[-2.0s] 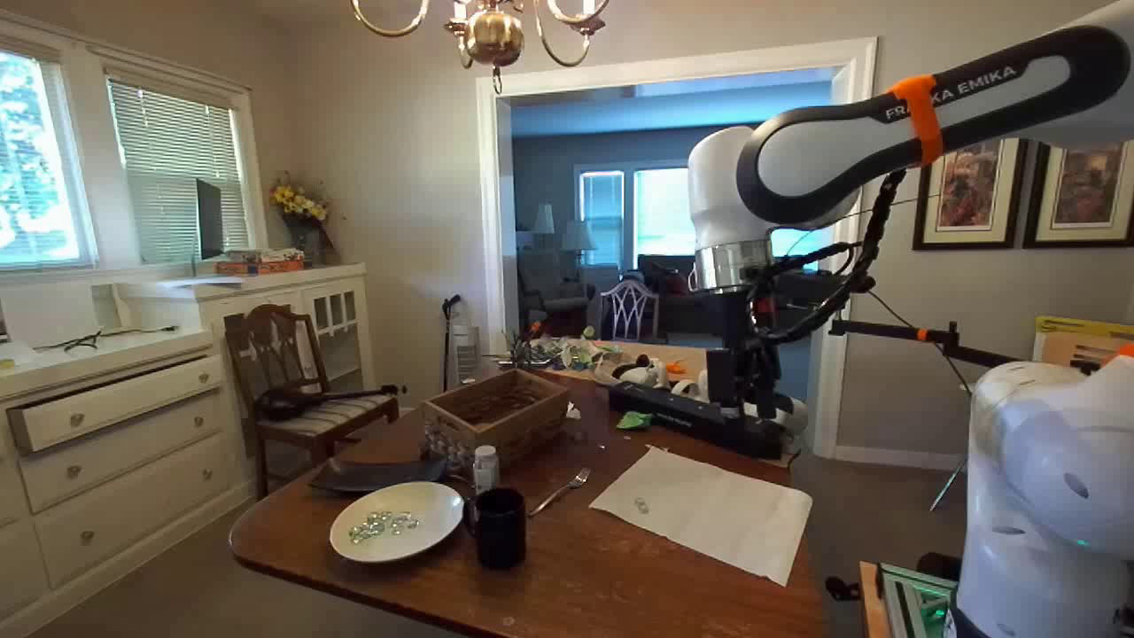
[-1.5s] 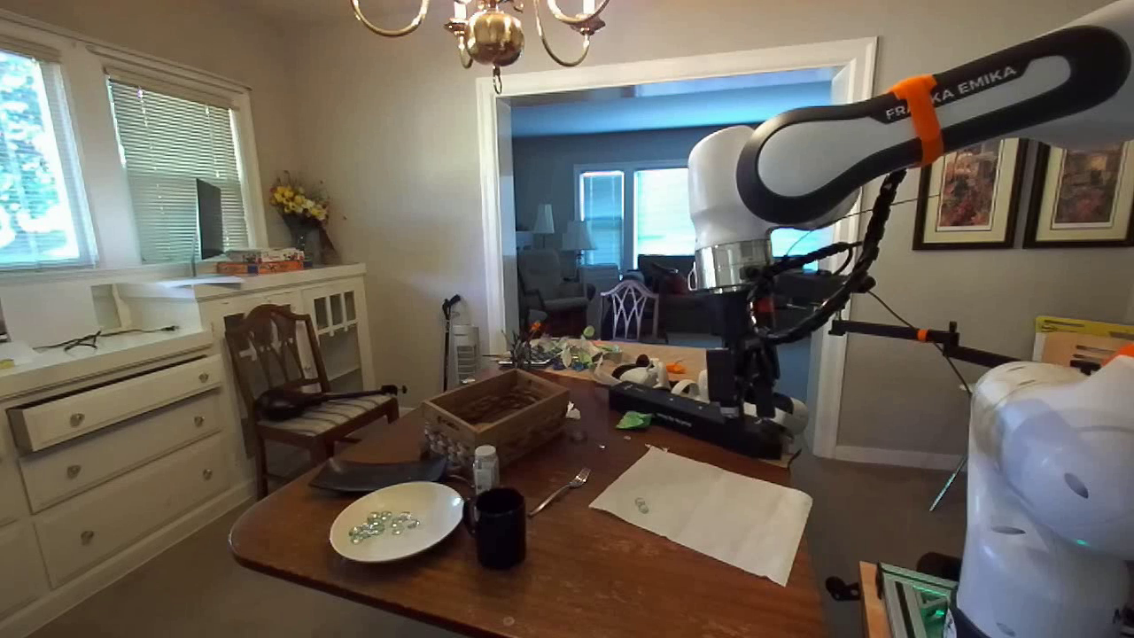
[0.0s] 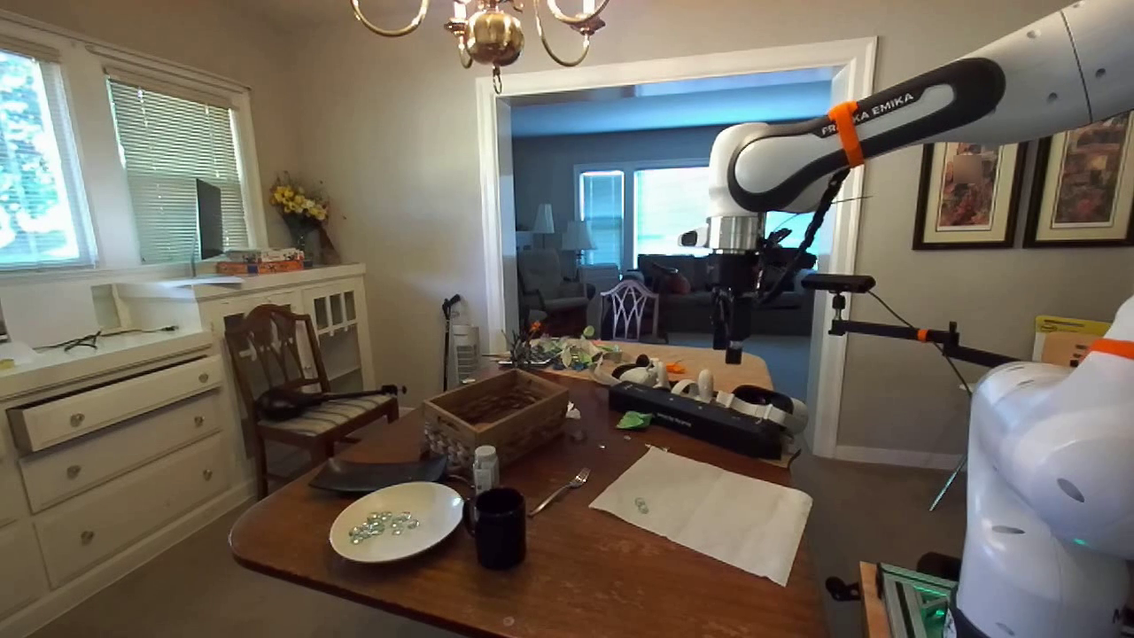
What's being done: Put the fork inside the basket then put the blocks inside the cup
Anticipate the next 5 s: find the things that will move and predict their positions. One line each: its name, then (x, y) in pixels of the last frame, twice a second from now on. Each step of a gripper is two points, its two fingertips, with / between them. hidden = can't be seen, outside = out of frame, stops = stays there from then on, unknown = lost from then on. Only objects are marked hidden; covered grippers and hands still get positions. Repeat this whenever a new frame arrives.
silver fork: (560, 491) (560, 491) (560, 491) (560, 491) (560, 491) (560, 491) (560, 491) (560, 491) (561, 493) (558, 469) (549, 427)
gripper: (719, 350)/(733, 364) (702, 357)/(731, 372) (652, 365)/(679, 378) (601, 400)/(615, 416) (579, 419)/(588, 439) (578, 420)/(591, 441) (552, 459)/(574, 481) (560, 486)/(584, 501) (567, 492)/(574, 496) (566, 472)/(569, 473) (555, 407)/(557, 410)

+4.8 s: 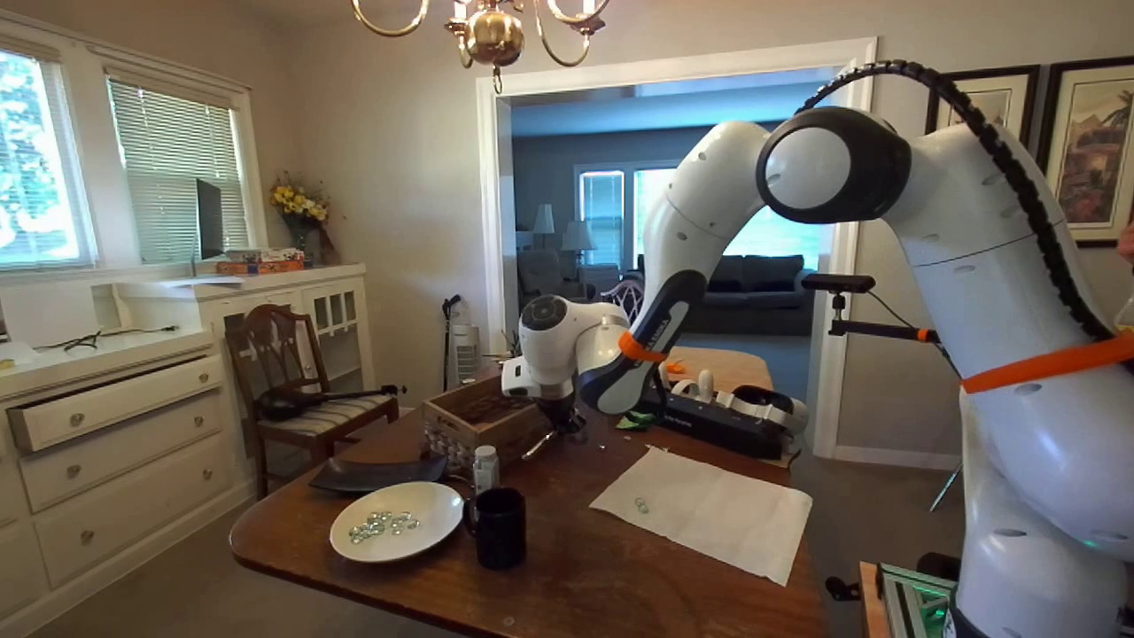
silver fork: (551, 436) (547, 414) (533, 372) (503, 361) (484, 381) (482, 404) hidden hidden hidden hidden hidden
gripper: (558, 428)/(561, 431) (556, 404)/(559, 407) (544, 367)/(546, 370) (511, 354)/(513, 356) (490, 380)/(492, 382) (476, 395)/(478, 398) (491, 420)/(492, 422) (491, 392)/(501, 407) (501, 321)/(509, 348) (535, 325)/(533, 351) (602, 384)/(594, 407)

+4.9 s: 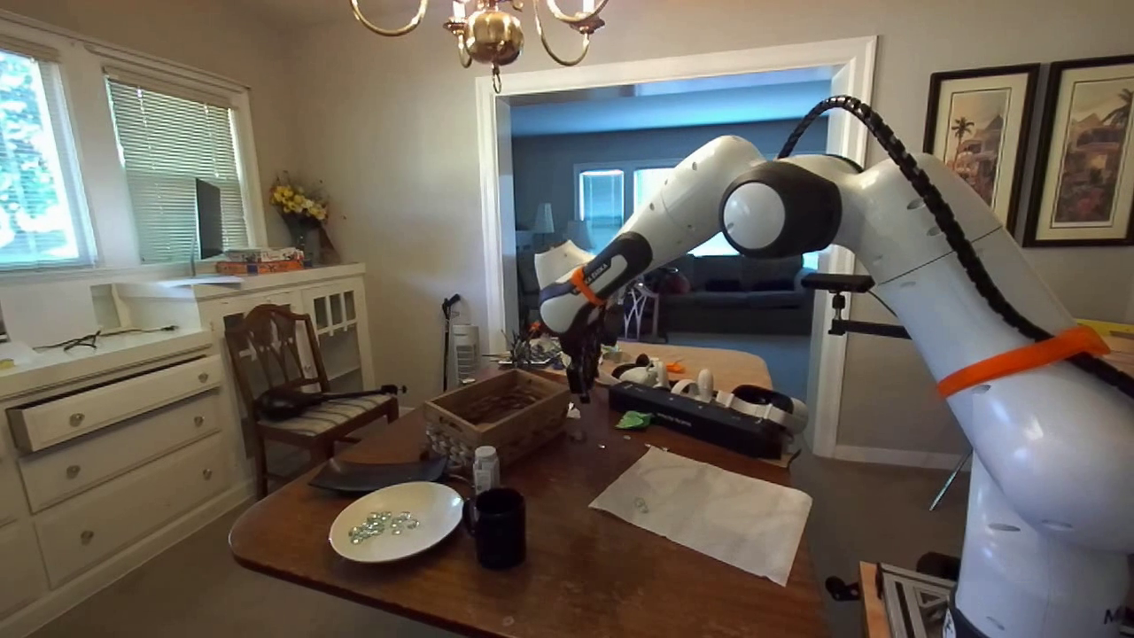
gripper: (594, 376)/(586, 400) (607, 387)/(598, 411) (611, 407)/(599, 428) (630, 414)/(618, 430) (619, 417)/(607, 433) (618, 428)/(605, 444) (614, 432)/(602, 447) (611, 435)/(600, 449) (605, 442)/(597, 452) (602, 445)/(599, 448) (577, 428)/(575, 432)

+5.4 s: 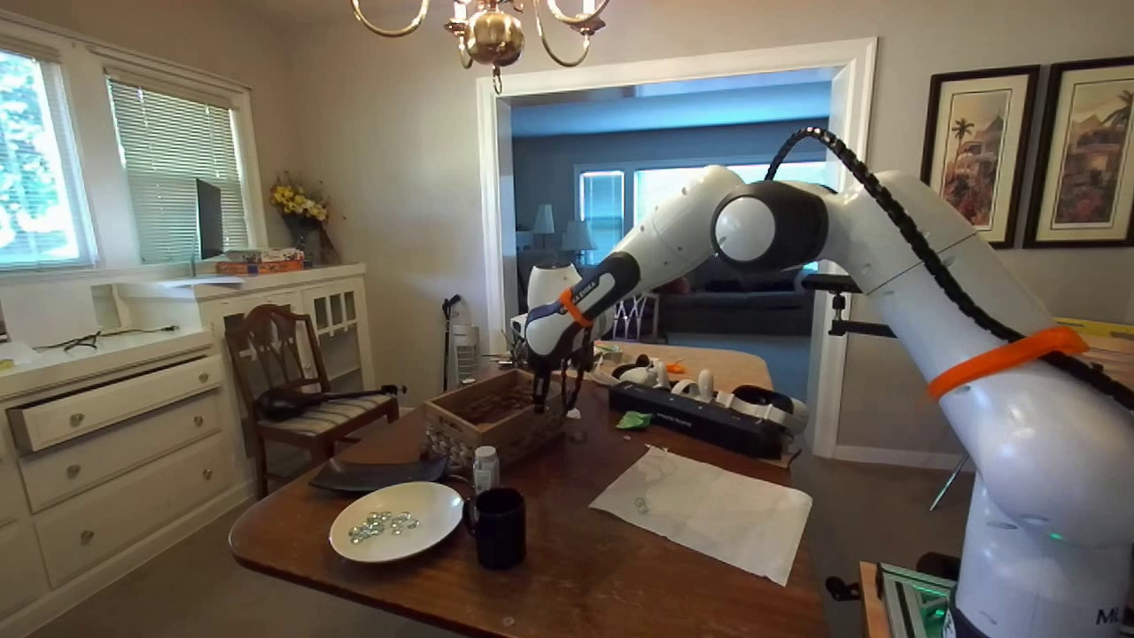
small glass bead: hidden hidden hidden hidden hidden (444, 495) (434, 505) (428, 510) (422, 514) stops
gripper: (541, 407)/(540, 412) (491, 397)/(493, 404) (434, 405)/(439, 412) (435, 444)/(441, 449) (446, 477)/(455, 480) (443, 486)/(452, 488) (434, 487)/(450, 489) (428, 446)/(463, 457) (494, 381)/(520, 398) (590, 379)/(607, 397) (657, 413)/(670, 432)

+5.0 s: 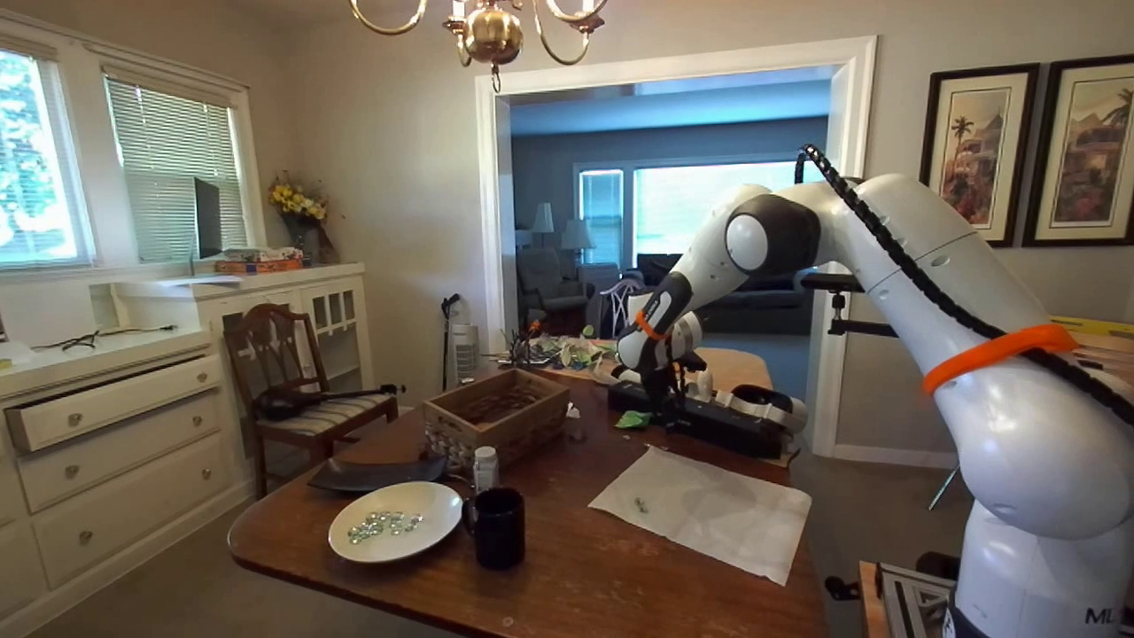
gripper: (657, 413)/(670, 432) (646, 414)/(659, 432) (654, 432)/(664, 446) (665, 440)/(671, 451) (656, 442)/(660, 452) (655, 444)/(656, 447) (651, 442)/(653, 448) (646, 440)/(648, 446) (641, 440)/(643, 444) (612, 403)/(616, 408) (568, 384)/(573, 388)

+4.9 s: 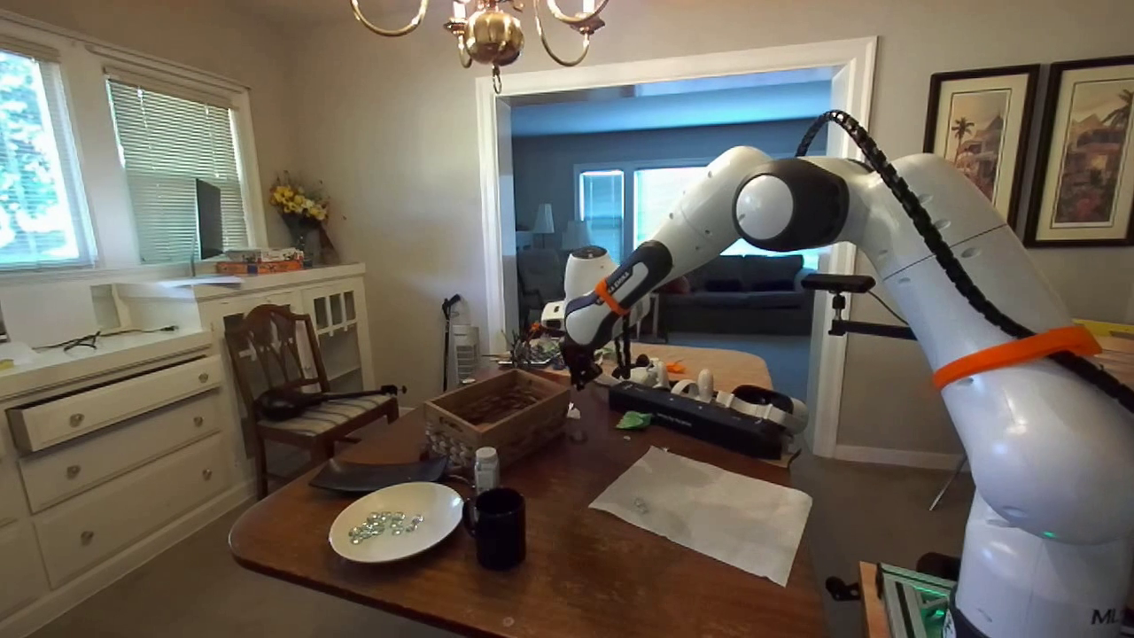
gripper: (577, 384)/(582, 389) (506, 383)/(513, 388) (439, 419)/(448, 423) (418, 481)/(428, 482) (424, 464)/(454, 462) (484, 363)/(521, 373) (593, 364)/(626, 373) (622, 404)/(654, 412) (629, 424)/(656, 435) stops

